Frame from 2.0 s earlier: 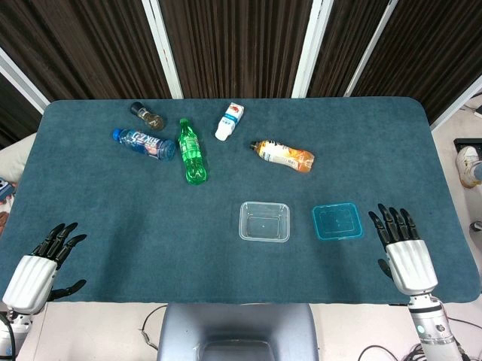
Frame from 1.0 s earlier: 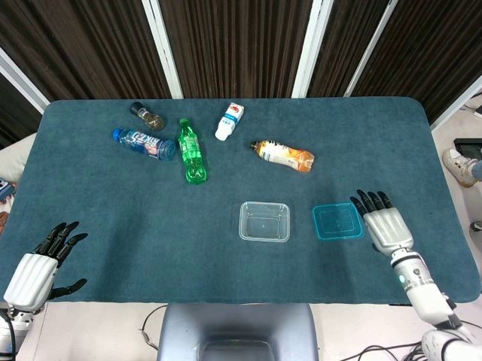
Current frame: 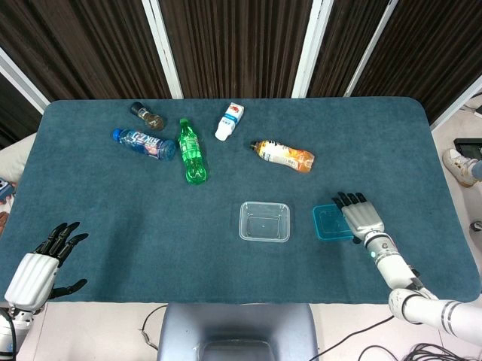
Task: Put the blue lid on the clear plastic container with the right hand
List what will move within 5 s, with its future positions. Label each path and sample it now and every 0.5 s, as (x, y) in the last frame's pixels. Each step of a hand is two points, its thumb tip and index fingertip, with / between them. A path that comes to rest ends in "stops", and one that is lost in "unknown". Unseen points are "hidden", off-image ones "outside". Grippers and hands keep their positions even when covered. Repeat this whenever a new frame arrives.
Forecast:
blue plastic lid: (337, 221) (337, 221) (337, 221) (339, 220) (344, 217) (326, 219) (293, 215) (280, 220) (270, 220) (265, 223) (261, 222)
right robot hand: (354, 241)/(332, 199) (350, 241)/(328, 199) (348, 241)/(327, 199) (349, 241)/(330, 201) (352, 238)/(336, 196) (328, 241)/(319, 196) (294, 237)/(284, 191) (281, 241)/(272, 195) (272, 242)/(263, 196) stops

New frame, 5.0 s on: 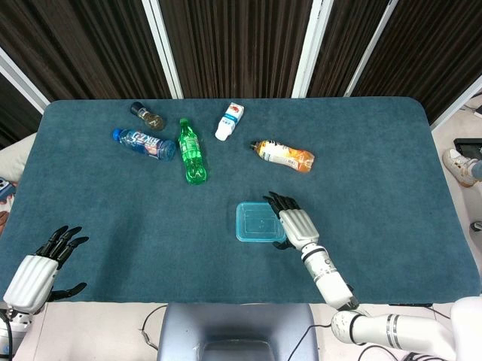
right robot hand: (273, 244)/(263, 197) (282, 236)/(267, 198) (286, 233)/(272, 203) (286, 233)/(273, 208) (287, 233)/(273, 210) (286, 233)/(273, 210) (287, 233)/(273, 210) (285, 235)/(269, 206) (265, 237)/(248, 207) (255, 237)/(238, 209) (254, 238)/(237, 208)

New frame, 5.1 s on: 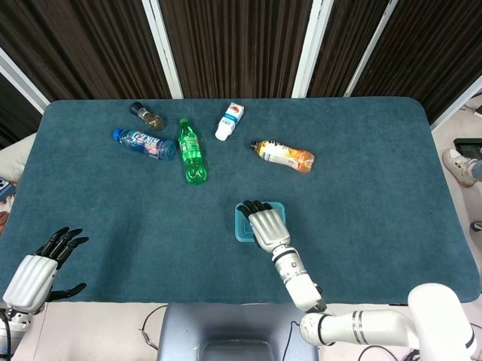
right robot hand: (254, 238)/(237, 208) (252, 236)/(235, 211) (254, 236)/(236, 210) (255, 237)/(238, 210) (254, 240)/(237, 213) (252, 254)/(231, 229) (251, 261)/(228, 237) (250, 261)/(227, 237) (250, 260)/(227, 237) (255, 258)/(232, 234) (291, 250)/(269, 219)

